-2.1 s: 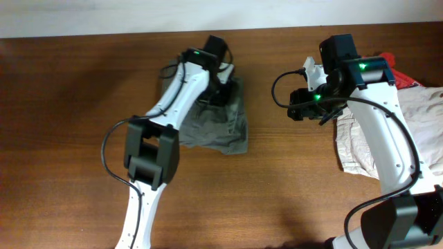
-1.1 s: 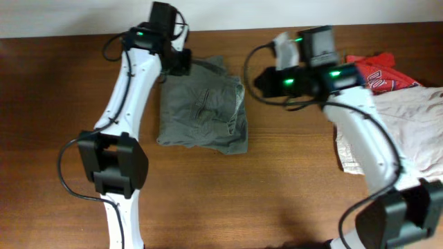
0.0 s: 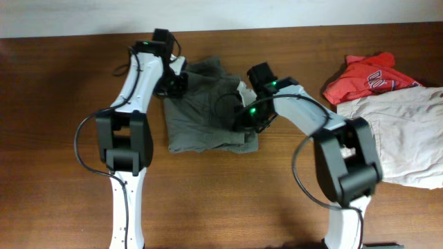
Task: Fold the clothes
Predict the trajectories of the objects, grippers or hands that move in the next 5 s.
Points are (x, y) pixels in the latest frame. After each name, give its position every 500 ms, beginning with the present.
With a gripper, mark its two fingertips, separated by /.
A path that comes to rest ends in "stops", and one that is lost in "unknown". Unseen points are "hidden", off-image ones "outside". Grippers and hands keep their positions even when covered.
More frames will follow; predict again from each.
grey shorts: (209, 109) (209, 109) (209, 109) (209, 109) (209, 109) (209, 110) (207, 113) (203, 115) (199, 118) (200, 118) (209, 118)
robot's left gripper: (179, 95)/(182, 95) (176, 65)/(181, 65) (178, 72)/(181, 73) (153, 74)/(160, 74) (169, 87)/(175, 87) (184, 133)/(187, 132) (184, 143)/(187, 142) (173, 142)/(184, 139) (134, 100)/(163, 96) (147, 121)/(172, 114) (176, 118)/(189, 112)
robot's right gripper: (234, 129)/(234, 129) (222, 83)/(222, 83) (231, 94)/(231, 94) (247, 90)/(247, 90) (240, 80)/(241, 80) (225, 83)/(225, 83) (229, 88)/(229, 88) (252, 77)/(252, 77) (281, 74)/(281, 74) (307, 89)/(308, 89) (310, 91)/(311, 91)

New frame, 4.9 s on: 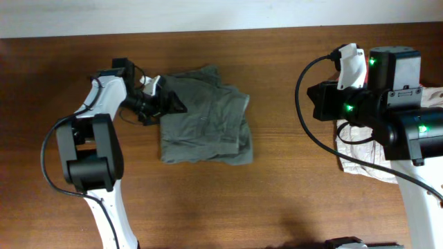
grey shorts: (204, 118) (228, 117) (203, 82) (164, 64) (119, 78) (102, 99) (89, 114) (88, 119) (90, 120) (90, 120) (80, 124)
robot's left gripper: (169, 119)/(187, 110) (197, 108)/(197, 108) (206, 84)/(206, 84) (131, 35)/(131, 35) (82, 76)/(82, 76) (77, 125)/(78, 125) (67, 145)/(67, 144) (57, 144)/(59, 131) (46, 100)/(49, 98) (88, 102)/(88, 102) (77, 112)/(77, 112)

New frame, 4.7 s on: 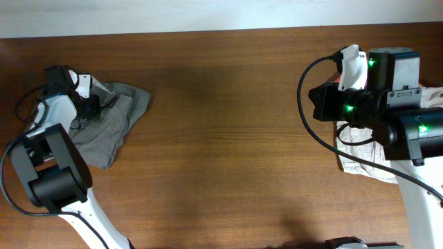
grey shorts: (90, 120) (74, 127) (68, 129) stops
robot's left gripper: (89, 107)/(89, 107) (67, 117)/(67, 117) (66, 111)/(72, 109) (58, 68)/(67, 67) (31, 112)/(90, 110) stops
robot's right gripper: (311, 94)/(311, 94) (311, 96)/(311, 96) (311, 96)/(311, 96) (334, 85)/(342, 84) (325, 97)/(371, 90) (318, 114)/(361, 107) (374, 117)/(432, 120) (333, 165)/(374, 168) (320, 174)/(355, 178) (317, 179)/(352, 183) (317, 179)/(352, 183)

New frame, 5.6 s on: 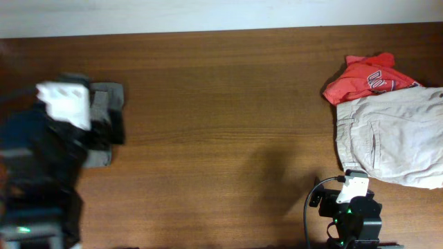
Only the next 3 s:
robot's left gripper: (77, 102)/(127, 107) (120, 155)/(159, 163) (127, 164)/(164, 171) stops

